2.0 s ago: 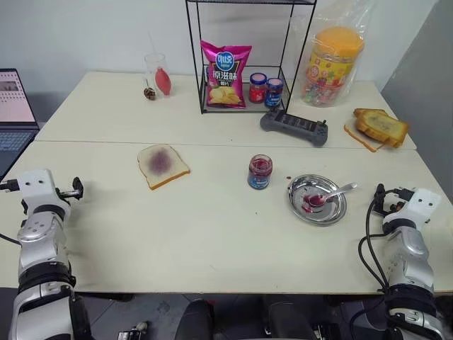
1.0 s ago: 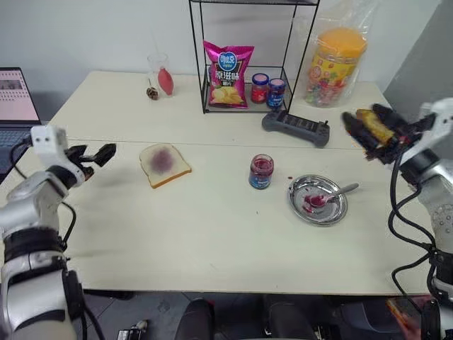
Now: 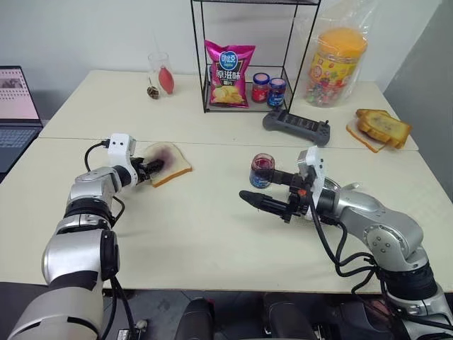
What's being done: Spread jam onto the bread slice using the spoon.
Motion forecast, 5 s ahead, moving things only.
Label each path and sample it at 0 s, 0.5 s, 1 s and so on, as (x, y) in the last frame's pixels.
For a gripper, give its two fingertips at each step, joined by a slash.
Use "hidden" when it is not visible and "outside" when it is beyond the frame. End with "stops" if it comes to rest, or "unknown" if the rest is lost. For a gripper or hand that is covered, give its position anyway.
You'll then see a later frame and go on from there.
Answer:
jam-stained bread slice: (165, 164) (168, 164) (219, 220) (217, 208) (213, 210) stops
metal spoon: (331, 195) (331, 195) (331, 195) (331, 195) (331, 195) (331, 195) (331, 195) (331, 193) (331, 192) (320, 173) (281, 143)
left gripper: (161, 164)/(164, 162) (163, 166)/(166, 162) (217, 214)/(220, 212) (210, 198)/(217, 205) (211, 189)/(222, 210) (233, 186)/(242, 215) (252, 186)/(259, 221) (248, 186)/(256, 220) (245, 185)/(254, 219) (230, 181)/(242, 211) (212, 173)/(231, 195)
right gripper: (239, 193)/(254, 172) (248, 198)/(263, 177) (263, 217)/(273, 196) (263, 216)/(273, 196) (278, 209)/(287, 192) (318, 196)/(321, 185) (350, 180)/(348, 172) (348, 178)/(347, 170) (346, 175)/(346, 169) (332, 149)/(334, 144) (284, 115)/(286, 110)

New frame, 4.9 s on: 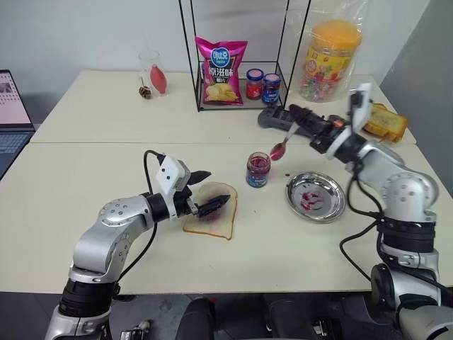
metal spoon: (285, 142) (268, 149) (260, 158) (259, 157) (260, 155) (261, 153) (263, 151) (262, 151) (263, 147) (245, 135) (213, 186)
open jam jar: (260, 171) (260, 171) (258, 170) (254, 170) (253, 170) stops
left gripper: (212, 174)/(231, 195) (211, 172)/(231, 194) (210, 173)/(231, 196) (211, 170)/(232, 192) (213, 168)/(234, 190) (213, 166)/(234, 189) (213, 165)/(234, 188) (213, 165)/(234, 188) (213, 164)/(234, 188) (195, 188)/(214, 215) (170, 242)/(197, 263)
right gripper: (290, 111)/(292, 106) (261, 129)/(262, 126) (252, 142)/(253, 139) (260, 136)/(262, 133) (267, 131)/(269, 128) (270, 129)/(271, 125) (272, 127)/(273, 123) (270, 125)/(271, 121) (273, 122)/(275, 118) (257, 106)/(258, 102) (202, 158)/(202, 156)

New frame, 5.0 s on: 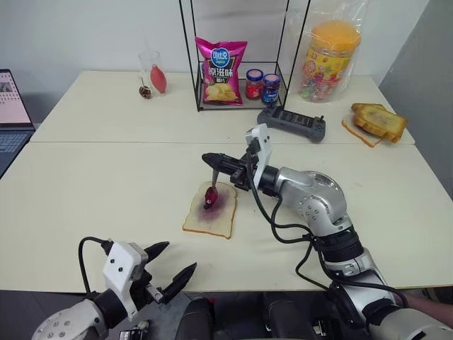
metal spoon: (213, 186) (212, 188) (212, 198) (213, 187) (212, 186) (211, 184) (212, 188) (216, 184) (232, 179) (231, 185) (213, 185)
left gripper: (170, 242)/(197, 263) (179, 242)/(208, 263) (181, 246)/(210, 268) (181, 246)/(209, 269) (184, 242)/(212, 264) (187, 237)/(215, 260) (192, 237)/(219, 259) (195, 232)/(223, 254) (190, 234)/(217, 257) (187, 232)/(214, 254) (190, 233)/(218, 255)
right gripper: (202, 158)/(202, 156) (200, 162)/(200, 159) (200, 172)/(200, 169) (197, 161)/(198, 159) (197, 160)/(198, 157) (196, 158)/(197, 155) (197, 163)/(198, 161) (202, 157)/(202, 155) (229, 148)/(230, 145) (229, 153)/(230, 150) (205, 155)/(206, 152)

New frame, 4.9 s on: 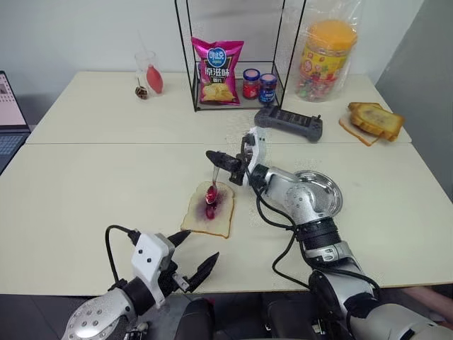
left gripper: (191, 230)/(219, 252) (187, 243)/(214, 265) (183, 255)/(210, 278) (182, 253)/(207, 277) (185, 247)/(211, 271) (193, 236)/(221, 259) (194, 232)/(223, 255) (194, 233)/(222, 255) (196, 231)/(225, 252) (196, 232)/(224, 253) (192, 239)/(219, 262)
right gripper: (206, 154)/(207, 152) (201, 159)/(202, 156) (199, 161)/(200, 158) (200, 156)/(201, 153) (201, 157)/(201, 154) (202, 160)/(202, 157) (204, 155)/(204, 152) (204, 152)/(204, 149) (202, 157)/(203, 154) (202, 159)/(202, 157) (201, 166)/(202, 164)

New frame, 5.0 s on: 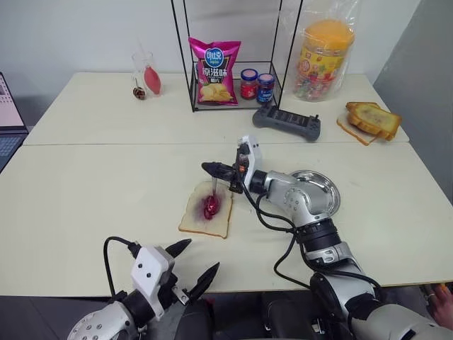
metal spoon: (214, 193) (209, 186) (208, 187) (207, 189) (208, 192) (207, 188) (204, 188) (205, 198) (205, 185) (210, 185) (214, 193)
left gripper: (192, 239)/(219, 262) (188, 251)/(214, 274) (191, 245)/(219, 268) (195, 239)/(223, 262) (197, 233)/(225, 256) (195, 230)/(223, 252) (196, 230)/(224, 253) (196, 233)/(225, 256) (194, 234)/(222, 257) (192, 231)/(218, 255) (188, 235)/(210, 261)
right gripper: (201, 166)/(202, 164) (200, 154)/(200, 151) (198, 156)/(199, 153) (197, 158)/(198, 155) (197, 162)/(197, 159) (195, 160)/(196, 157) (191, 159)/(192, 156) (186, 170)/(187, 167) (188, 155)/(189, 152) (195, 154)/(195, 152) (198, 163)/(199, 160)

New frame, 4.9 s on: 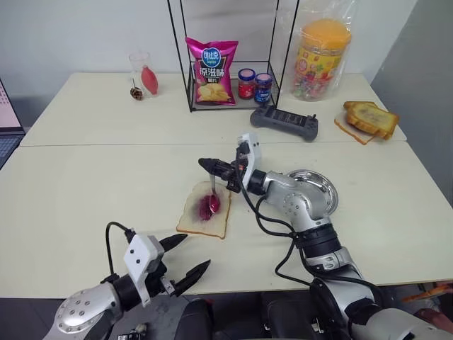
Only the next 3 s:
metal spoon: (214, 193) (214, 195) (212, 186) (246, 163) (317, 156) (331, 176) (325, 185)
left gripper: (188, 234)/(211, 260) (186, 239)/(209, 263) (186, 238)/(208, 263) (210, 210)/(227, 242) (253, 174)/(265, 211) (260, 178)/(273, 211) (255, 182)/(267, 214)
right gripper: (198, 162)/(199, 159) (198, 167)/(198, 164) (199, 156)/(200, 153) (243, 127)/(244, 124) (329, 125)/(331, 120) (346, 151)/(348, 146) (338, 162)/(341, 157)

